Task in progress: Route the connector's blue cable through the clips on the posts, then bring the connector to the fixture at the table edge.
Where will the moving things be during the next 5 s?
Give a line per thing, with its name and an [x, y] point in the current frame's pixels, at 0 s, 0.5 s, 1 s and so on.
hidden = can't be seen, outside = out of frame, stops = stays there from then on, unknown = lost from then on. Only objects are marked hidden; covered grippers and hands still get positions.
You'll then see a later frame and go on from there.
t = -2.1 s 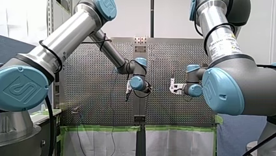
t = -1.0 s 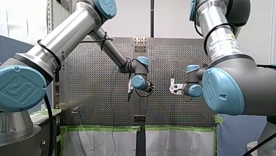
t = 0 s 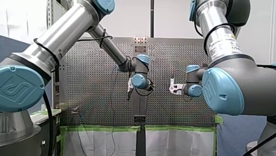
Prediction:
thin blue cable with connector: [114, 106] [114, 106] [114, 106] [114, 106] [114, 106] [114, 106] [114, 106] [114, 106] [116, 104] [117, 102] [121, 99]
robot's left gripper: [150, 86] [146, 78] [143, 70] [139, 63] [135, 68] [131, 78] [122, 88] [115, 95] [109, 98] [109, 96] [109, 96]
robot's right gripper: [178, 88] [178, 88] [178, 89] [178, 89] [178, 89] [178, 89] [178, 89] [178, 89] [180, 88] [184, 78] [193, 67]

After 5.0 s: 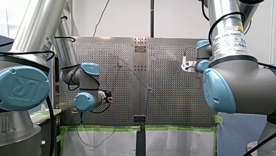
thin blue cable with connector: [121, 99] [124, 97] [126, 96] stops
robot's right gripper: [193, 67] [204, 67] [209, 65] [205, 64] stops

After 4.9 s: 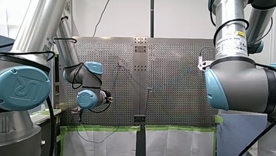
robot's right gripper: [204, 66] [204, 65] [204, 65] [204, 65] [204, 65] [204, 65] [205, 65] [206, 65] [208, 65] [210, 66] [211, 66]

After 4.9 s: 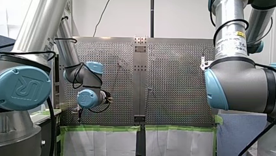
thin blue cable with connector: [131, 91] [127, 97] stops
robot's left gripper: [108, 97] [109, 97] [111, 94] [112, 94] [112, 93] [112, 93] [111, 93] [109, 92] stops
robot's right gripper: [211, 66] [212, 67] [211, 66] [203, 65] [194, 75] [185, 75] [177, 76] [170, 77] stops

